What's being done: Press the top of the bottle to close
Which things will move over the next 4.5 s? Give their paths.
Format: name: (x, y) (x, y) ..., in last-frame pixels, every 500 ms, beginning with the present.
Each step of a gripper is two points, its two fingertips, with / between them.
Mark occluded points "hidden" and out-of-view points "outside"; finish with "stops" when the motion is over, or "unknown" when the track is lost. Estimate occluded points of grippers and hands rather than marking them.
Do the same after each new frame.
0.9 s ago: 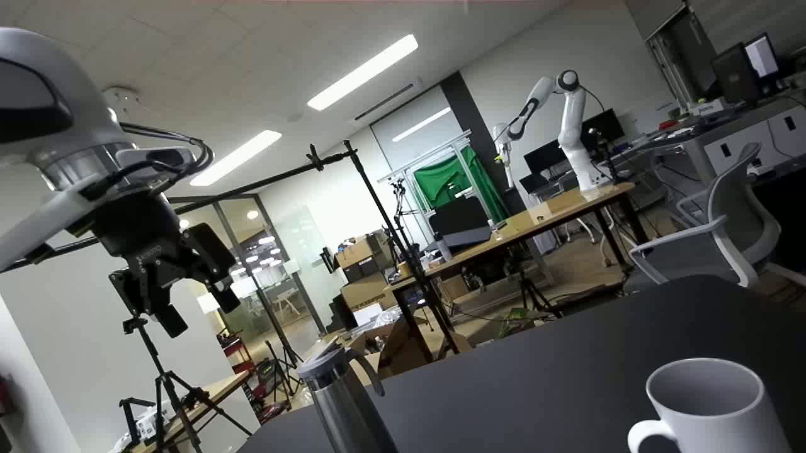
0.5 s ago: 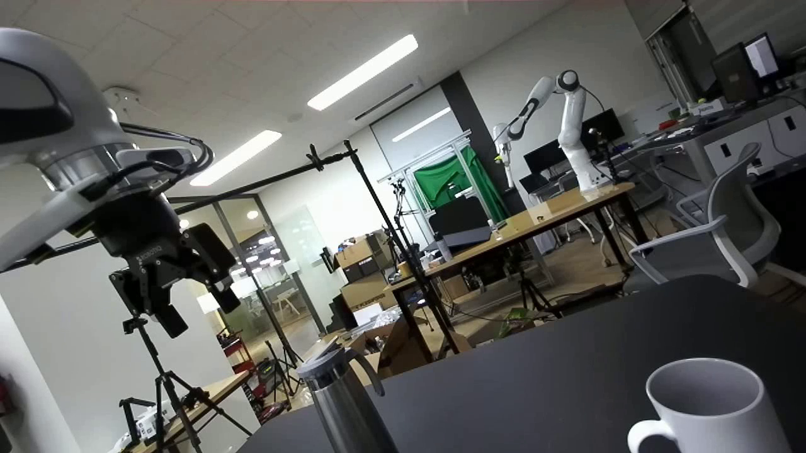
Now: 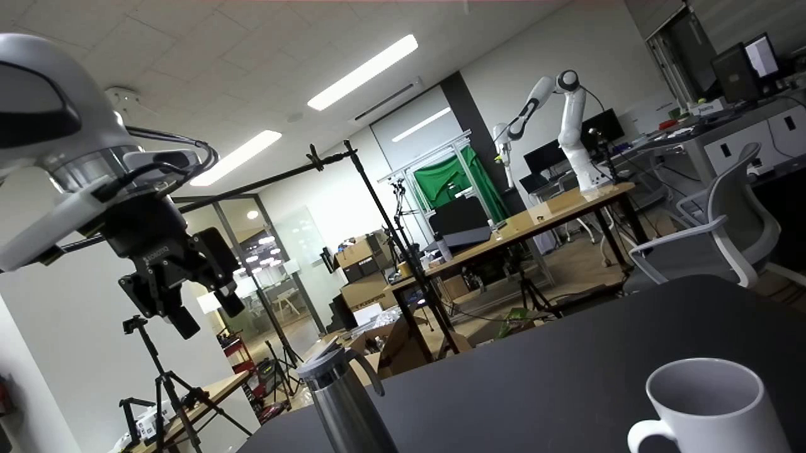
black robot gripper: (191, 333)/(236, 312) (244, 319)/(261, 311) (288, 315)/(295, 312) (310, 321)/(315, 319) (321, 329)/(325, 327) (327, 338)/(331, 335) (331, 346)/(335, 343) (331, 349)/(335, 346) (306, 307)/(311, 305) (271, 295)/(297, 281)

